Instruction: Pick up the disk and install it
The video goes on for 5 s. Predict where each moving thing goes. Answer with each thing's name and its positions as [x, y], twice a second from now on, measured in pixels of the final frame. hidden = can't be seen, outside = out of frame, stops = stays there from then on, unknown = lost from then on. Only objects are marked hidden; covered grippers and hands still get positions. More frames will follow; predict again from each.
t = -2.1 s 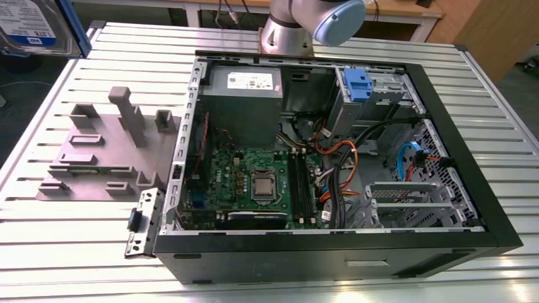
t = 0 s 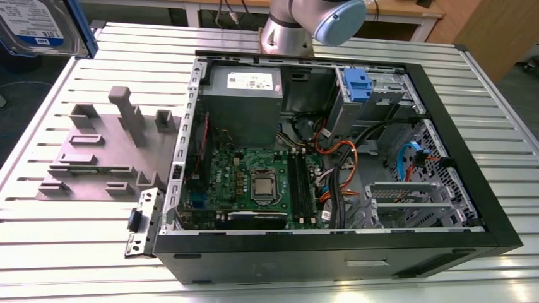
hard drive in blue caddy: [29, 13] [29, 13] [30, 14] [30, 14] [31, 14] [32, 15] [33, 15] [35, 16] [37, 16] stops

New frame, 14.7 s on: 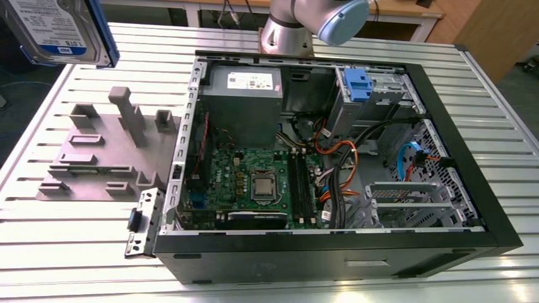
hard drive in blue caddy: [53, 21] [56, 21] [58, 21] [61, 21] [62, 21] [64, 21] stops

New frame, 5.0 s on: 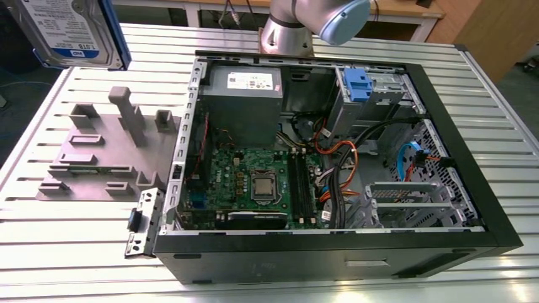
hard drive in blue caddy: [67, 24] [67, 24] [69, 24] [70, 24] [71, 24] [73, 24] [74, 24] [75, 24] [76, 24] stops

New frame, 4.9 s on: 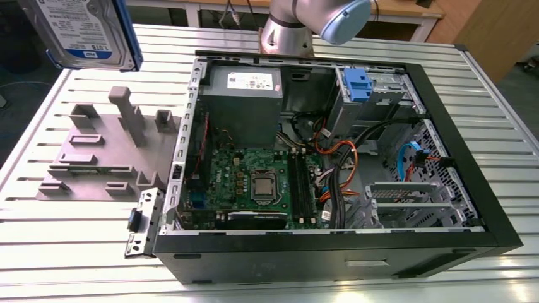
hard drive in blue caddy: [80, 24] [80, 24] [80, 25] [79, 26] [78, 28] [83, 29] [88, 29] [90, 29] [91, 29] [94, 29] [97, 29]

